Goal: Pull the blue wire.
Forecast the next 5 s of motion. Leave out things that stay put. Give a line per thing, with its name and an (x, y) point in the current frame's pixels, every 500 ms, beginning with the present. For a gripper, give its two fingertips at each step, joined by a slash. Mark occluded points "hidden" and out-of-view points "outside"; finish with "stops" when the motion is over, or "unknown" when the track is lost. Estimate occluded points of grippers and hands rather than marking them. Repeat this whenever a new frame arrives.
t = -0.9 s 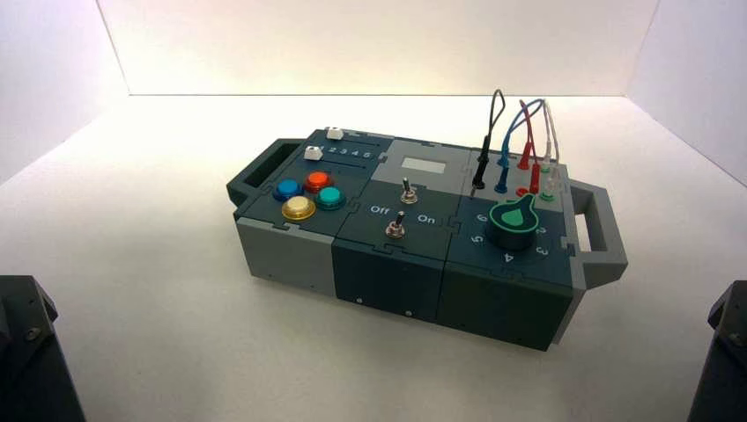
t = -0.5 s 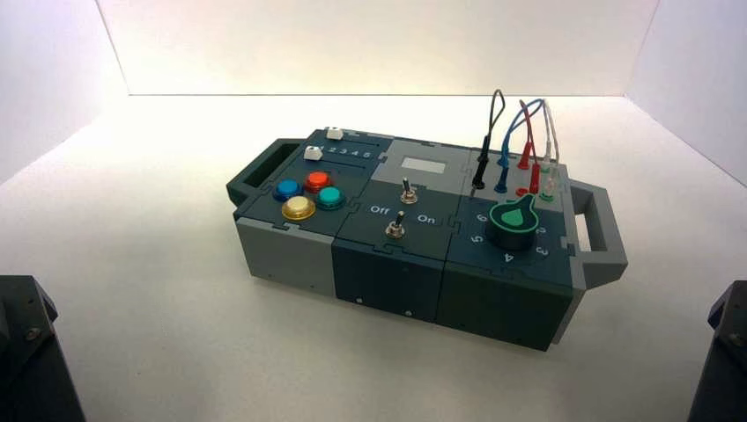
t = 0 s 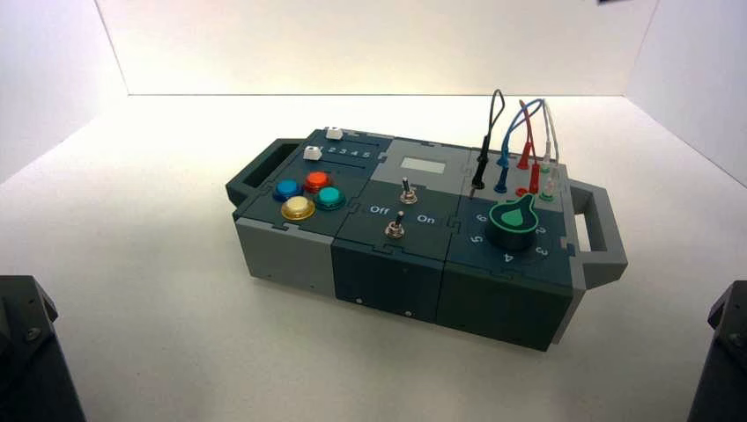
robot's right gripper: outside outside/(576, 36) (529, 108)/(575, 136) (506, 131)/(560, 145) (498, 155)/(549, 156) (489, 156)/(538, 152) (484, 165)/(532, 157) (486, 169)/(531, 158) (483, 176)/(525, 164) (504, 172)/(508, 171) (512, 150)/(516, 149)

